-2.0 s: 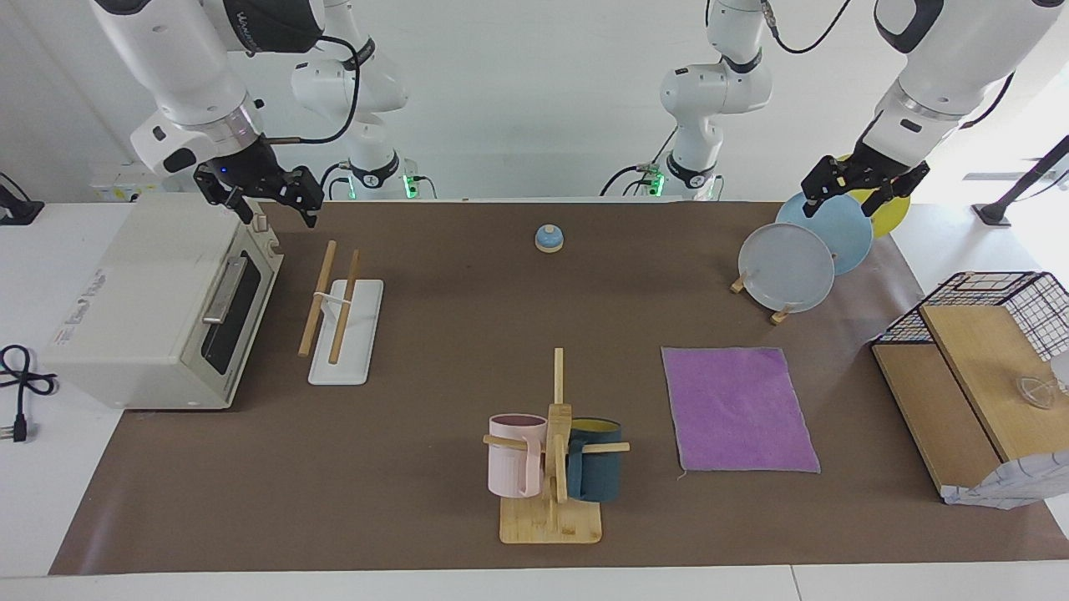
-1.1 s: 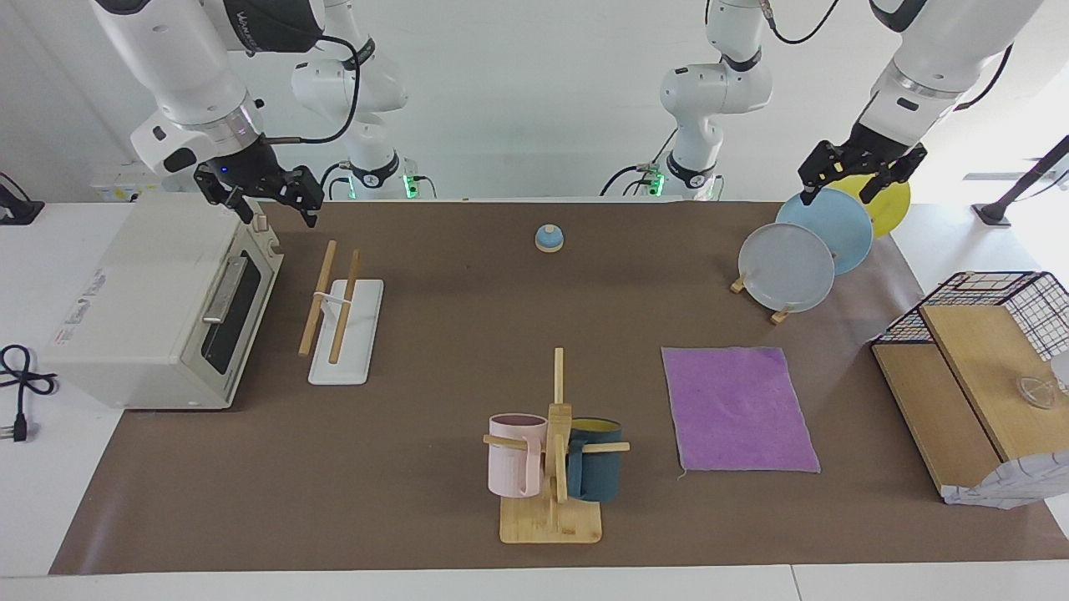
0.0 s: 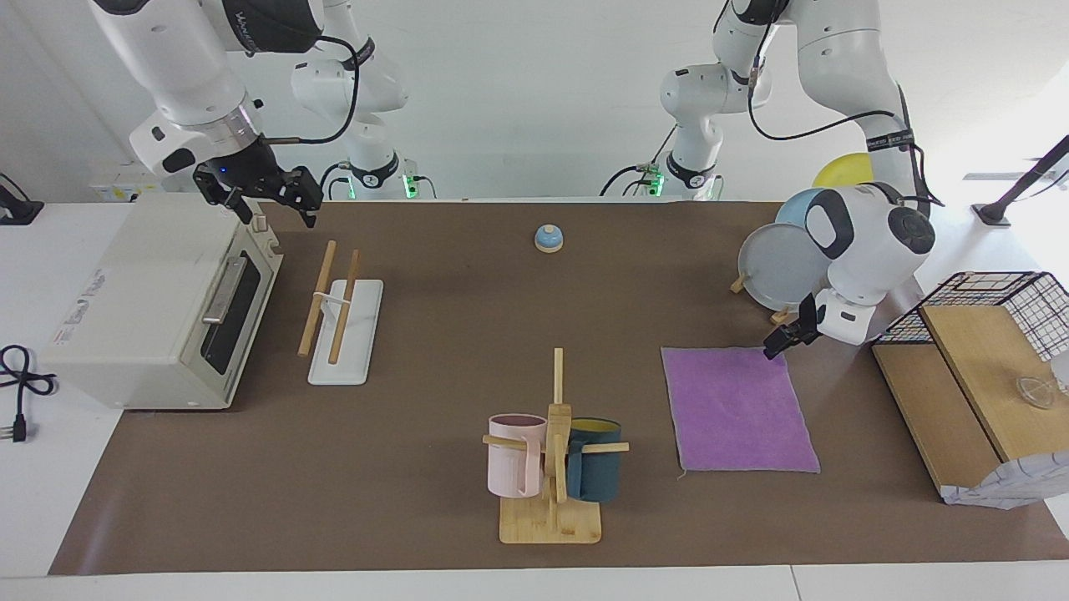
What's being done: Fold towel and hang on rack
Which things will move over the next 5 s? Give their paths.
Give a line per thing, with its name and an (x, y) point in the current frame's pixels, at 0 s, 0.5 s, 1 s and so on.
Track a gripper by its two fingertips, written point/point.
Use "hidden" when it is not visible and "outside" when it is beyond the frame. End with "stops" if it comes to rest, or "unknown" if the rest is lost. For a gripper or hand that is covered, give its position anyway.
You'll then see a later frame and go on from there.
purple and gray towel: (740, 409) (740, 409) (740, 409) (738, 409) (732, 410) (705, 406) (690, 397) stops
robot's left gripper: (771, 356)/(806, 342) (769, 361)/(795, 347) (773, 359)/(784, 353) (774, 356)/(775, 356) (766, 351)/(766, 351) (674, 339)/(675, 339) (648, 337)/(666, 339) (683, 349)/(726, 353) (688, 363)/(727, 368) (684, 365)/(721, 371) (685, 367)/(711, 371)
robot's right gripper: (251, 219)/(310, 223) (256, 219)/(315, 222) (261, 220)/(321, 222) (262, 219)/(322, 221) (263, 219)/(322, 221) (290, 219)/(350, 218) (298, 219)/(358, 218) (353, 217)/(412, 216) (374, 215)/(433, 215) stops

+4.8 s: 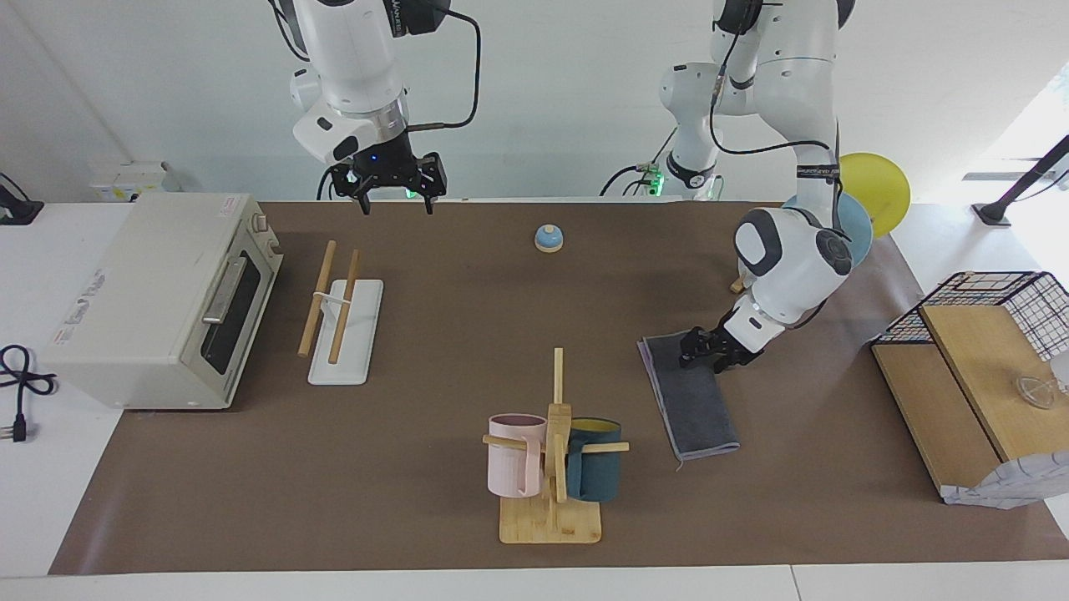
purple and gray towel: (690, 397) (689, 396) (690, 398) (706, 381) (682, 344) (646, 316) (625, 306) (616, 305) (612, 305) (611, 307) (599, 313)
robot's left gripper: (684, 366)/(716, 371) (689, 369)/(705, 371) (695, 370)/(696, 370) (709, 364)/(709, 364) (691, 336)/(692, 335) (666, 301)/(666, 300) (643, 290)/(642, 289) (636, 289)/(635, 288) (629, 288)/(628, 287) stops
robot's right gripper: (370, 210)/(428, 210) (370, 212)/(428, 209) (368, 216)/(426, 212) (431, 211)/(484, 211) (477, 200)/(516, 213) (529, 225)/(540, 249) (581, 256)/(584, 281) (589, 277)/(591, 303) (594, 287)/(597, 310) (607, 299)/(609, 304) (610, 299)/(610, 299)

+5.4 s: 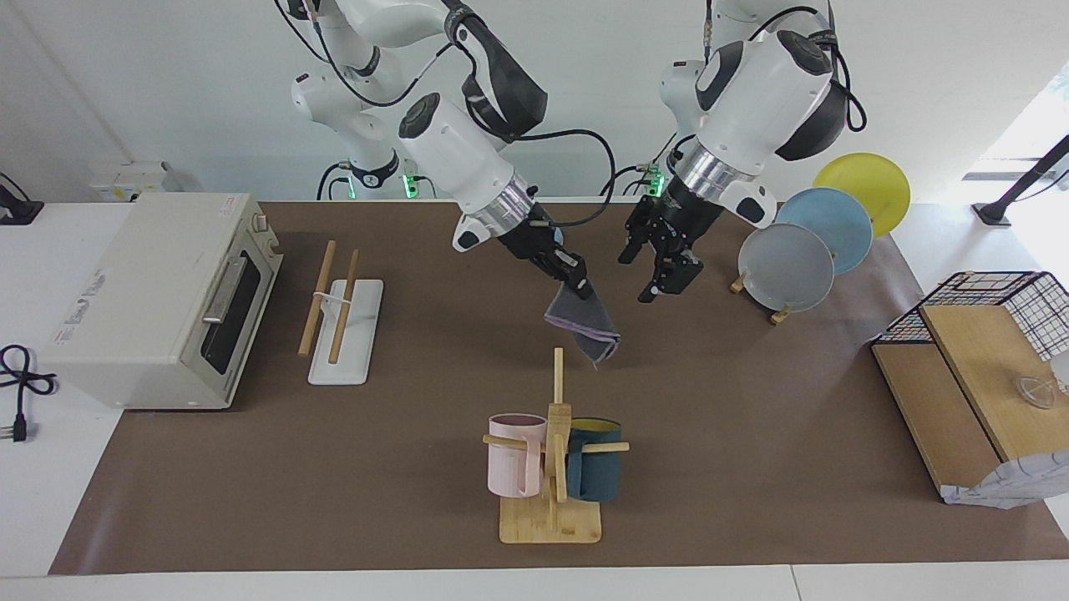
purple and gray towel: (583, 321) (481, 300) (367, 289) (331, 287) (322, 284) (339, 292) stops
robot's left gripper: (643, 300)/(624, 266) (733, 317)/(728, 282) (799, 309)/(818, 288) (823, 286)/(867, 276) (832, 258)/(885, 253) (820, 232)/(873, 226) stops
robot's right gripper: (589, 295)/(589, 295) (476, 274)/(477, 274) (358, 268)/(359, 268) (303, 268)/(304, 268) (281, 268)/(282, 267) (267, 268)/(293, 266) (239, 259)/(296, 254) (239, 226)/(301, 226) (239, 231)/(300, 230) (250, 216)/(310, 217) (244, 217)/(305, 219)

